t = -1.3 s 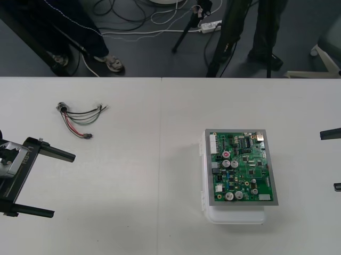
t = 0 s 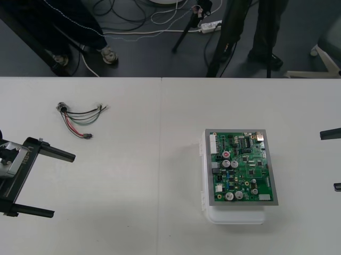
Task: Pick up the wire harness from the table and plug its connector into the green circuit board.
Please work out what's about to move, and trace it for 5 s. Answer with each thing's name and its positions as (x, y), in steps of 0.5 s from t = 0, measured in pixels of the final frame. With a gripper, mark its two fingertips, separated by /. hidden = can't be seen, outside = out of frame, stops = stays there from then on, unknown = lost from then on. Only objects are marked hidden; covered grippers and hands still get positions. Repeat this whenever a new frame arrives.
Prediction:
robot's left gripper: (50, 213)/(70, 165) (50, 213)/(70, 165) (50, 213)/(70, 165) (54, 218)/(74, 169) (56, 216)/(74, 169) (56, 191)/(71, 151) (58, 165)/(69, 131) (67, 142)/(76, 112) (60, 136)/(75, 109) (54, 127)/(71, 102) (49, 117)/(66, 95)
robot's right gripper: (331, 181)/(319, 137) (331, 181)/(319, 137) (331, 181)/(319, 137) (331, 181)/(320, 137) (331, 181)/(320, 137) (327, 193)/(314, 149) (330, 189)/(317, 145) (321, 180)/(312, 139) (324, 159)/(317, 119) (321, 157)/(311, 116) (316, 161)/(305, 120)

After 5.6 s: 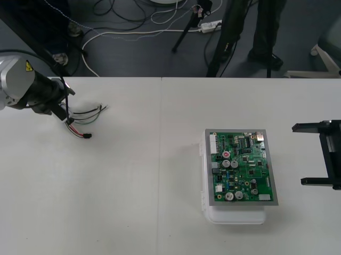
multicolored wire harness: (79, 118) (79, 118) (79, 118) (79, 118) (79, 118) (80, 118) (81, 117) (86, 114) (93, 108) (101, 103) (110, 100)
robot's left gripper: (48, 111)/(69, 95) (49, 111)/(72, 98) (46, 113)/(68, 99) (48, 115)/(71, 103) (50, 115)/(73, 103) (53, 112)/(68, 105) (58, 112)/(66, 108) (61, 111)/(68, 107) (69, 108)/(75, 102) (80, 103)/(85, 95) (84, 112)/(87, 102)
robot's right gripper: (300, 176)/(293, 130) (301, 180)/(291, 133) (305, 179)/(295, 132) stops

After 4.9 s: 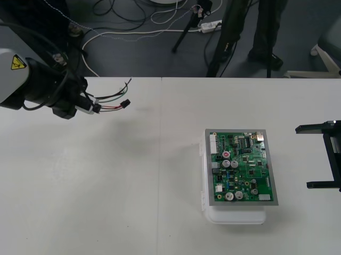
multicolored wire harness: (108, 99) (120, 102) (133, 104) (146, 106) (168, 136) (181, 156) (180, 161) (180, 165) (183, 167) (192, 167) (194, 171)
robot's left gripper: (84, 110)/(89, 101) (81, 124)/(86, 113) (88, 120)/(91, 108) (129, 135)/(130, 122) (163, 179)/(165, 164) (168, 207)/(169, 191) (166, 221)/(166, 204) (171, 226)/(172, 210) (172, 225)/(176, 207) (181, 221)/(187, 206) (182, 237)/(191, 220)
robot's right gripper: (307, 179)/(297, 131) (307, 179)/(297, 131) (307, 179)/(297, 131) (307, 179)/(297, 131) (307, 179)/(297, 131) (305, 178)/(295, 129) (290, 172)/(274, 124) (277, 167)/(259, 120) (258, 163)/(236, 119) (263, 138)/(240, 102) (267, 134)/(243, 100)

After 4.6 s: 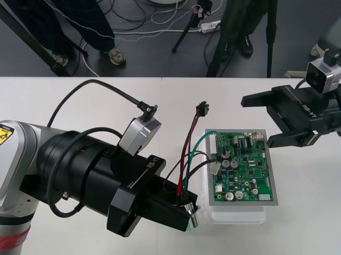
multicolored wire harness: (194, 167) (195, 173) (195, 178) stops
robot's left gripper: (184, 225)/(190, 210) (179, 237)/(189, 221) (175, 241)/(185, 227) (175, 241)/(185, 227) (175, 241)/(184, 227) (172, 243)/(183, 229) stops
robot's right gripper: (267, 138)/(243, 102) (262, 132)/(238, 97) (248, 115)/(221, 84) (232, 115)/(202, 90) (241, 126)/(198, 102) (236, 130)/(191, 108) (243, 124)/(194, 104) (242, 123)/(190, 106) (227, 116)/(203, 108) (218, 109)/(217, 109) (220, 108)/(220, 108)

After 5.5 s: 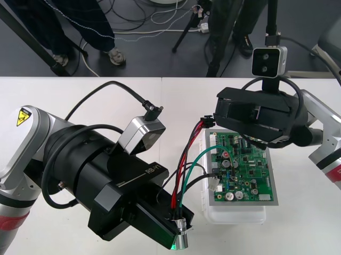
multicolored wire harness: (194, 179) (195, 178) (202, 175) (206, 174) (206, 172) (208, 169) (210, 166) (214, 163) (222, 161) (235, 159) (254, 156)
robot's left gripper: (171, 243)/(183, 228) (172, 242)/(184, 227) (181, 240)/(194, 224) (183, 240)/(196, 224) (184, 240)/(196, 224) (184, 240)/(196, 224) (181, 243)/(198, 221) (180, 251)/(206, 205) (161, 178)/(173, 144) (131, 146)/(136, 117) (129, 150)/(132, 106)
robot's right gripper: (222, 108)/(222, 107) (250, 113)/(208, 102) (250, 119)/(197, 104) (249, 119)/(196, 104) (238, 116)/(200, 106) (218, 111)/(215, 110) (218, 111)/(214, 110) (218, 111)/(214, 110) (234, 111)/(230, 110) (278, 123)/(274, 122) (300, 114)/(296, 112)

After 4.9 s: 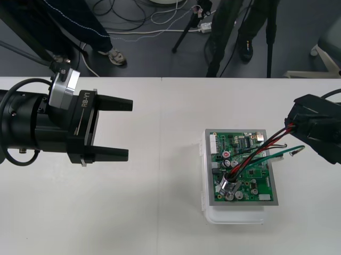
multicolored wire harness: (258, 160) (241, 143) (223, 125) (212, 134) (205, 140) (203, 142) (205, 139) (206, 137) (204, 143) (203, 146) (204, 148)
robot's left gripper: (126, 154)/(131, 110) (139, 145)/(141, 100) (145, 133)/(146, 87) (159, 142)/(162, 100) (173, 140)/(176, 96) (182, 140)/(183, 96) (189, 139)/(191, 96) (192, 146)/(195, 101) (195, 150)/(199, 101) (200, 151)/(204, 100) (201, 141)/(203, 109)
robot's right gripper: (304, 123)/(300, 120) (277, 96)/(275, 94) (251, 100)/(250, 98) (234, 112)/(234, 109) (223, 124)/(224, 121) (221, 126)/(222, 123) (222, 125)/(222, 121) (222, 123)/(223, 119) (222, 131)/(223, 127) (222, 136)/(223, 132) (222, 136)/(223, 132)

